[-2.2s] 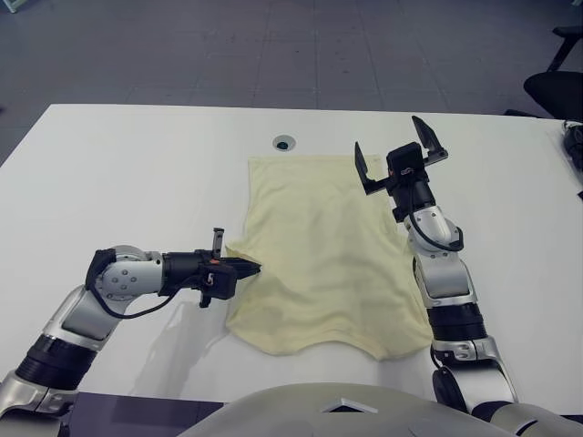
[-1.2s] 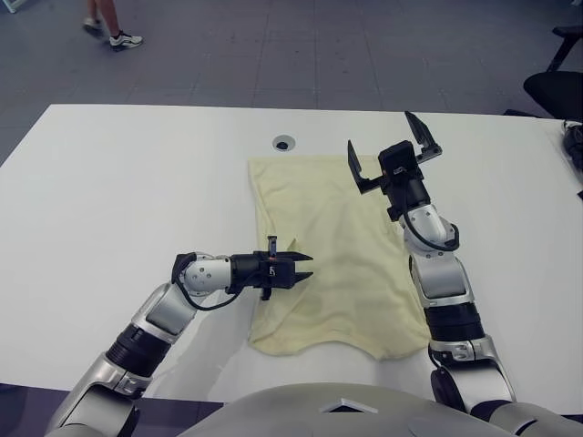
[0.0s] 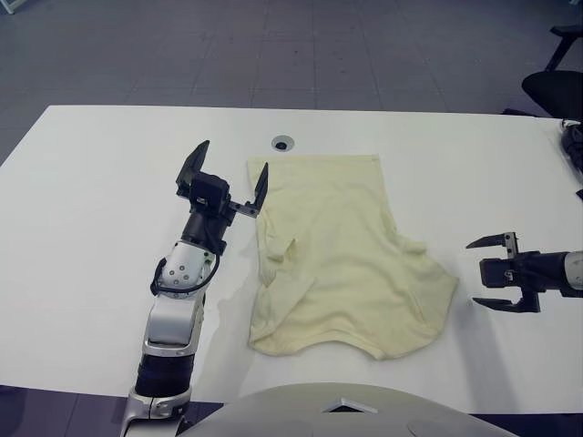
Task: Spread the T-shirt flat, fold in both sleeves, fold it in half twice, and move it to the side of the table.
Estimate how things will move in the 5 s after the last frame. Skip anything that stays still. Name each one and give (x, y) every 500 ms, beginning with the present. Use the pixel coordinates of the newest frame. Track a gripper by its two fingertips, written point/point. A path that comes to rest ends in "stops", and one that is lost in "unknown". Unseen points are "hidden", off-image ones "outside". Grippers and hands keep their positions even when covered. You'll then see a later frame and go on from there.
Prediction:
pale yellow T-shirt: (339, 263) (339, 263) (339, 263) (338, 263) (335, 262) (333, 262) (331, 261) (329, 261) (324, 254) stops
left gripper: (210, 140)/(267, 162) (208, 140)/(266, 163) (207, 139)/(264, 165) (206, 138)/(262, 163) (210, 140)/(264, 165) (222, 148)/(271, 176) (238, 161)/(281, 192) (253, 174)/(291, 208) (257, 183)/(285, 219) (261, 185)/(284, 222) (262, 184)/(286, 221)
right gripper: (465, 248)/(472, 299) (454, 257)/(461, 291) (443, 266)/(450, 284) (438, 273)/(443, 279) (421, 260)/(426, 268) (404, 251)/(407, 263) (387, 244)/(387, 264) (369, 238)/(368, 265) (335, 225)/(324, 266) (305, 222)/(289, 268) (298, 230)/(286, 276)

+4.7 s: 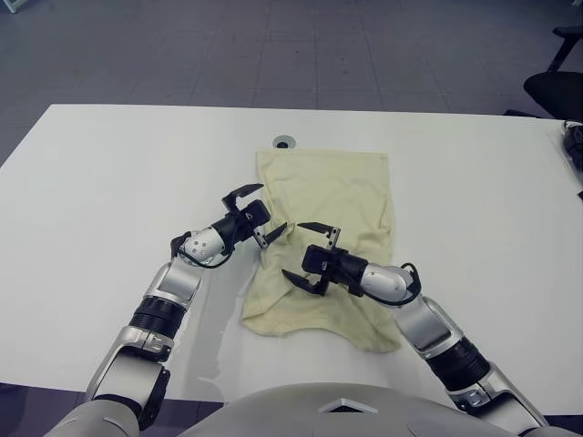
left gripper: (264, 185)/(288, 222) (261, 183)/(285, 220) (261, 180)/(286, 217) (257, 178)/(281, 223) (261, 259)/(265, 312) (270, 309)/(263, 363) (271, 317)/(267, 351) (265, 327)/(263, 340) (263, 333)/(261, 339) (264, 336)/(262, 343) (266, 339)/(264, 345)
right gripper: (297, 225)/(281, 269) (298, 233)/(289, 280) (304, 229)/(295, 277) (358, 176)/(325, 220) (416, 176)/(368, 206) (452, 176)/(395, 197) (455, 172)/(397, 192) (448, 170)/(391, 192) (424, 206)/(378, 241) (392, 324)/(384, 380) (392, 330)/(389, 362)

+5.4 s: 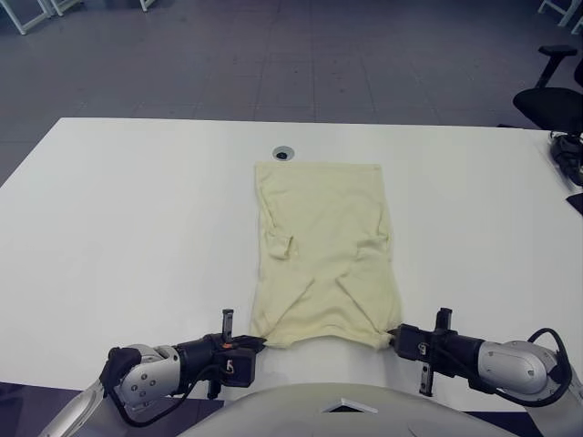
pale yellow T-shirt: (325, 259) (321, 274) (318, 289) (316, 281) (317, 258) (317, 241) (317, 239) (317, 237) (321, 235) (340, 251) (349, 291)
left gripper: (267, 340)/(265, 346) (257, 356)/(257, 363) (248, 372)/(249, 381) (249, 331)/(251, 338) (258, 250)/(258, 256) (262, 188)/(263, 192) (255, 170)/(262, 181) (249, 153)/(262, 169) (236, 128)/(263, 156) (228, 120)/(270, 161) (244, 154)/(280, 196)
right gripper: (387, 331)/(389, 342) (394, 349)/(396, 360) (400, 367)/(403, 378) (394, 328)/(396, 337) (380, 250)/(380, 258) (370, 191)/(367, 199) (371, 182)/(362, 195) (373, 173)/(357, 191) (378, 165)/(359, 193) (396, 191)/(387, 234) (391, 254)/(396, 310)

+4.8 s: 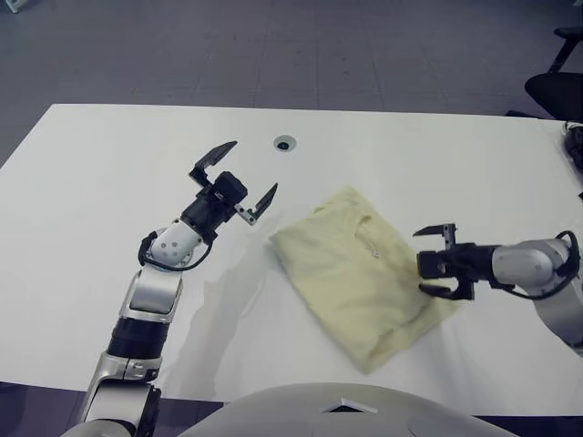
pale yellow T-shirt: (360, 279) (333, 310) (336, 309) (337, 299) (333, 285) (331, 277) (330, 273) stops
left gripper: (238, 141)/(278, 182) (254, 174)/(282, 216) (263, 192)/(282, 233) (258, 181)/(274, 222) (252, 182)/(264, 226) (278, 224)/(282, 277) (296, 283)/(289, 342) (295, 298)/(287, 349) (294, 314)/(291, 345) (285, 326)/(283, 337) (284, 326)/(282, 336)
right gripper: (413, 235)/(419, 287) (359, 282)/(362, 344) (370, 201)/(355, 250) (365, 184)/(349, 225) (372, 170)/(350, 211) (389, 154)/(355, 197) (402, 156)/(360, 197) (393, 174)/(354, 213) (390, 176)/(352, 215) (389, 185)/(353, 224) (380, 236)/(360, 277)

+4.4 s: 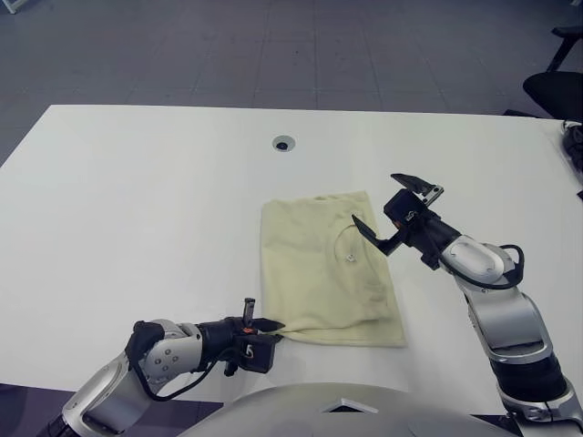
pale yellow T-shirt: (326, 273) (326, 273) (325, 274) (325, 273) (324, 271) (324, 277) (324, 287) (324, 297) (325, 288) (327, 278) (328, 266)
left gripper: (285, 326)/(283, 337) (284, 326)/(283, 336) (284, 327)/(282, 335) (283, 327)/(281, 335) (283, 328)/(281, 335) (275, 317)/(274, 325) (261, 300)/(261, 308) (248, 283)/(248, 291) (262, 262)/(264, 269) (273, 232)/(282, 245) (266, 198)/(291, 223)
right gripper: (391, 175)/(352, 214) (382, 226)/(358, 266) (373, 277)/(365, 319) (368, 309)/(370, 344) (371, 313)/(373, 329) (374, 309)/(376, 317) (378, 298)/(378, 308) (383, 288)/(380, 299) (373, 262)/(369, 271) (367, 239)/(360, 251) (372, 206)/(355, 232)

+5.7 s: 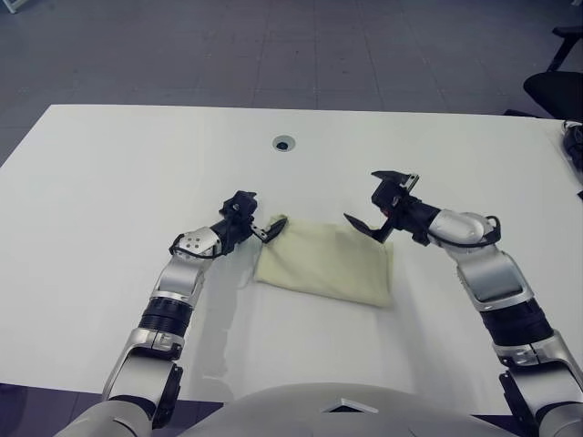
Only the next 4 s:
pale yellow T-shirt: (326, 259) (324, 259) (321, 259) (320, 259) (319, 259) (319, 257) (320, 253) (347, 229) (410, 205)
left gripper: (257, 193)/(287, 218) (254, 191)/(285, 213) (249, 189)/(281, 207) (233, 185)/(267, 200) (217, 181)/(253, 193) (213, 169)/(250, 179) (211, 154)/(250, 164) (209, 150)/(248, 159) (204, 152)/(244, 160)
right gripper: (371, 173)/(343, 214) (359, 184)/(341, 226) (351, 193)/(339, 235) (355, 192)/(339, 234) (360, 191)/(339, 232) (336, 203)/(318, 243) (306, 217)/(291, 257) (329, 200)/(307, 229) (410, 168)/(378, 182)

